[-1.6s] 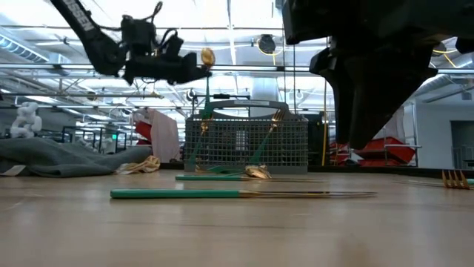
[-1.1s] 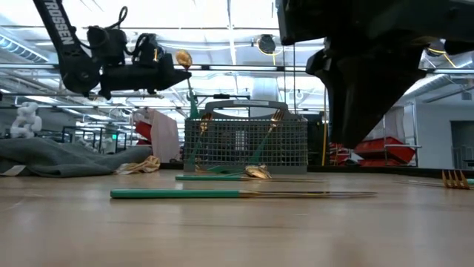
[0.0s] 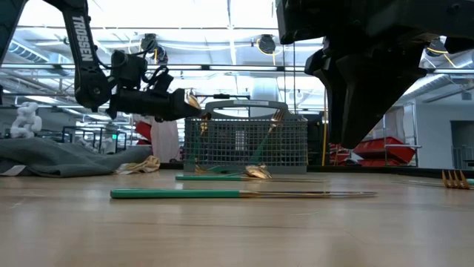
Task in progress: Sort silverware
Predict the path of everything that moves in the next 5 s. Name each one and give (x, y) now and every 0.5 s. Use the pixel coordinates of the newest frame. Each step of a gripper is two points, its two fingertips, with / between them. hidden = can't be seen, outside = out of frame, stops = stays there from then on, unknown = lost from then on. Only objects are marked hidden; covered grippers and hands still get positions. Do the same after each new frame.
robot's left gripper: (199, 112)/(201, 112) (196, 114)/(200, 114) (193, 101)/(198, 102) (182, 87)/(188, 88) (168, 81)/(172, 83) (160, 83)/(161, 81) (102, 115)/(104, 106) (11, 132)/(17, 127) outside outside outside
robot's right gripper: (344, 148)/(333, 144) (349, 148)/(338, 144) (351, 148)/(339, 143) (345, 146)/(333, 141) (345, 146)/(334, 141) (348, 146)/(336, 141) (352, 146)/(339, 141) (357, 145)/(342, 140) (365, 144)/(347, 138) (360, 142)/(342, 137) (360, 155)/(343, 148)

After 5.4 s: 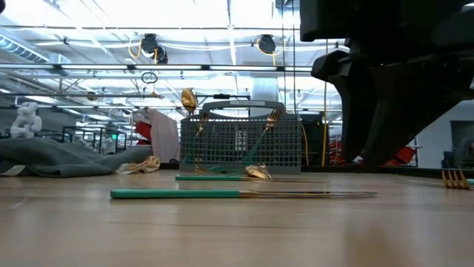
gold knife with green handle: hidden hidden hidden (7, 188) (45, 185) (93, 182) (134, 179) stops
utensil with curved green handle: hidden hidden hidden (10, 202) (15, 202) (21, 202) stops
gold fork with green handle: (215, 171) (215, 171) (215, 171) (215, 171) (215, 171) (215, 171) (215, 171) (215, 171) (215, 171) (220, 171) (233, 173)
robot's left gripper: outside outside outside outside outside (109, 181)/(109, 181) (150, 134)/(154, 135) (149, 154)/(155, 157) (138, 175)/(144, 180) (127, 200)/(129, 202) (137, 187)/(137, 187)
robot's right gripper: (365, 169)/(347, 160) (363, 168)/(346, 160) (369, 170)/(352, 161) (366, 169)/(349, 160) (360, 167)/(343, 159) (344, 162)/(329, 154) stops

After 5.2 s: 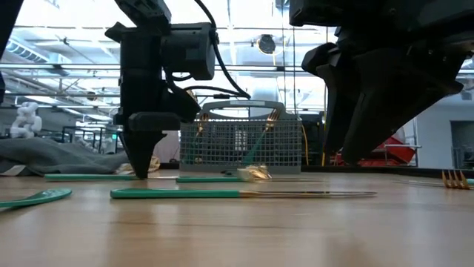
gold knife with green handle: (136, 177) (132, 177) (130, 177) (130, 177) (130, 177) (131, 177) (132, 177) (145, 177) (153, 177) (157, 177) (162, 177)
robot's left gripper: (138, 180)/(138, 180) (136, 169)/(136, 169) (126, 136)/(127, 136) (87, 94)/(88, 93) (94, 132)/(96, 133) (56, 155)/(57, 155) (38, 175)/(39, 175) (56, 179)/(57, 180) (57, 186)/(58, 188) (65, 186)/(67, 187) (73, 185)/(75, 186)
robot's right gripper: (342, 161)/(327, 153) (297, 144)/(289, 135) (259, 132)/(255, 123) (190, 115)/(194, 107) (221, 145)/(221, 143) (221, 140)/(219, 137) (220, 139)/(219, 137) (214, 134)/(212, 133) (220, 148)/(218, 145) (205, 157)/(204, 154) (197, 175)/(198, 172)

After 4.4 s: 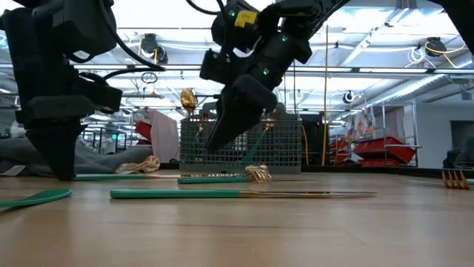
gold knife with green handle: (156, 177) (161, 177) (166, 177) (170, 178) (174, 178) (178, 179) (181, 179) (184, 179) (190, 163) (198, 137) (207, 111)
gold fork with green handle: (246, 174) (246, 174) (246, 174) (247, 174) (248, 174) (248, 174) (248, 174) (248, 174) (247, 167) (245, 155) (243, 142)
robot's left gripper: (64, 186)/(66, 187) (72, 185)/(74, 186) (80, 183)/(82, 184) (90, 180)/(91, 181) (91, 180)/(93, 180) (95, 184)/(97, 185) (101, 184)/(103, 185) (104, 183)/(105, 184) (104, 180)/(105, 180) (101, 179)/(102, 180) (105, 178)/(106, 178)
robot's right gripper: (208, 150)/(206, 148) (196, 175)/(196, 171) (201, 180)/(201, 178) (208, 187)/(208, 187) (207, 185)/(207, 185) (195, 161)/(195, 160) (180, 181)/(181, 176) (194, 196)/(194, 195) (197, 182)/(197, 182) (192, 147)/(192, 147) (208, 108)/(208, 108)

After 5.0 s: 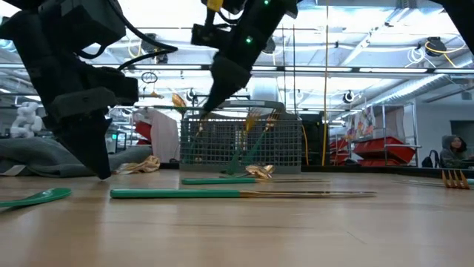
gold knife with green handle: (207, 111) (227, 102) (247, 94) (257, 92) (255, 98) (250, 109) (240, 124) (236, 128) stops
gold fork with green handle: (243, 142) (241, 153) (239, 164) (238, 171) stops
robot's left gripper: (105, 178)/(106, 178) (108, 176)/(109, 176) (111, 174)/(113, 175) (114, 173)/(116, 173) (119, 170)/(120, 171) (120, 170)/(121, 170) stops
robot's right gripper: (208, 108)/(208, 108) (232, 105)/(232, 105) (246, 93)/(246, 93) (251, 86)/(251, 86) (250, 103)/(250, 103) (253, 110)/(249, 107) (254, 94)/(247, 85) (257, 95)/(257, 95) (256, 125)/(256, 125) stops

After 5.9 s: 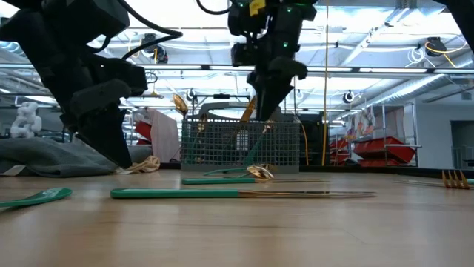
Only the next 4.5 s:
gold fork with green handle: (238, 171) (238, 171) (239, 171) (241, 171) (246, 171) (250, 171) (262, 155) (277, 86) (281, 102) (278, 109)
robot's right gripper: (261, 121)/(257, 121) (247, 136)/(244, 134) (258, 164)/(254, 163) (264, 168)/(262, 167) (262, 161)/(260, 160) (270, 178)/(266, 175) (273, 158)/(273, 158) (290, 76)/(290, 76) (295, 88)/(295, 88) (291, 95)/(291, 95)

